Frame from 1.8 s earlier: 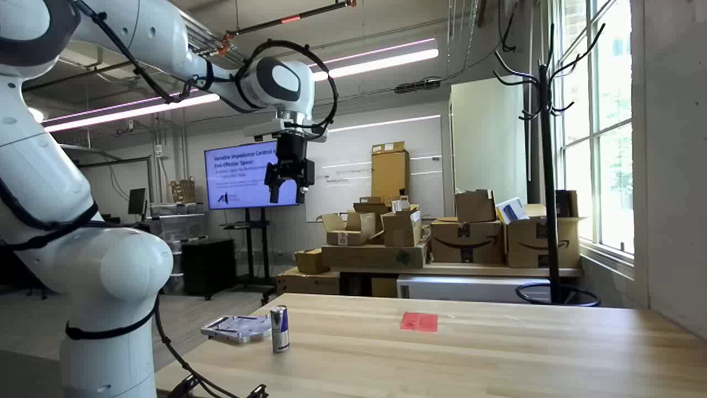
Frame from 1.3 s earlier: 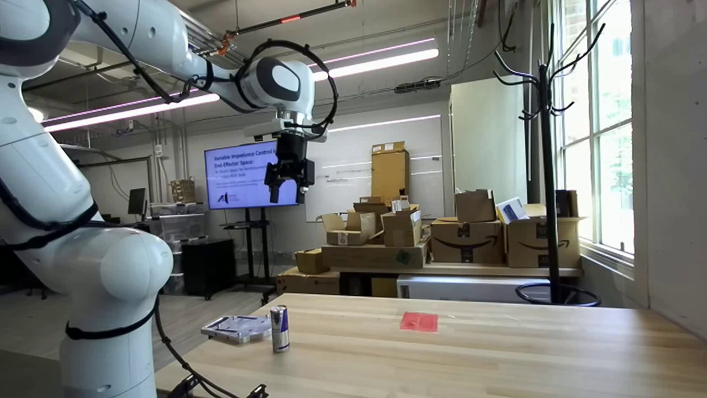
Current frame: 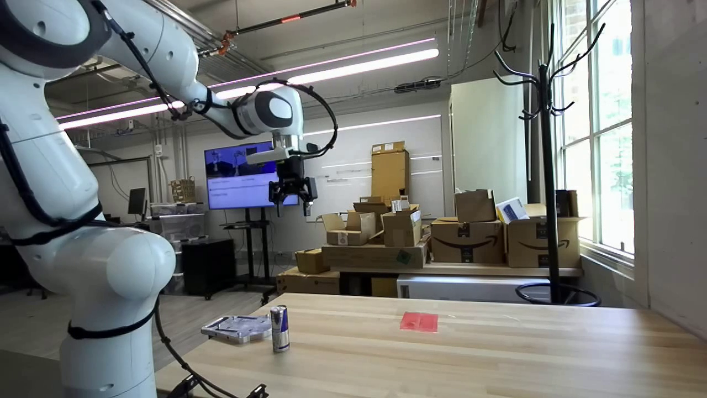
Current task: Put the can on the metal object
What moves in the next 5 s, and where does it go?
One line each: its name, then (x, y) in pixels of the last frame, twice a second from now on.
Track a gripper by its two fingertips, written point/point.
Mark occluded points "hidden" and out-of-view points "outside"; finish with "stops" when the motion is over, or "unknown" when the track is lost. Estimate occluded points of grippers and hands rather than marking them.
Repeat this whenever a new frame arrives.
gripper: (308, 217)/(283, 218) (311, 244)/(286, 245) (312, 263)/(287, 266) (302, 277)/(277, 280) (288, 287)/(263, 289) (287, 303)/(261, 305) (292, 309)/(266, 311) (295, 312)/(270, 314) (297, 315)/(272, 316) stops

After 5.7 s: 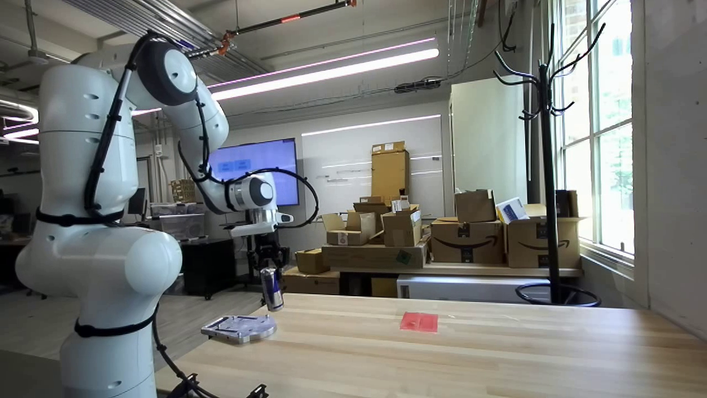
blue and silver can: (272, 289) (251, 275) (252, 285) (251, 292) (248, 297) (243, 303) stops
gripper: (280, 280)/(264, 282) (257, 264)/(242, 268) (258, 274)/(243, 280) (258, 283)/(243, 287) (255, 287)/(241, 291) (249, 293)/(234, 295) (249, 297)/(234, 299) (252, 298)/(237, 300) (258, 291)/(234, 294) (258, 259)/(234, 263) (282, 244)/(258, 248)

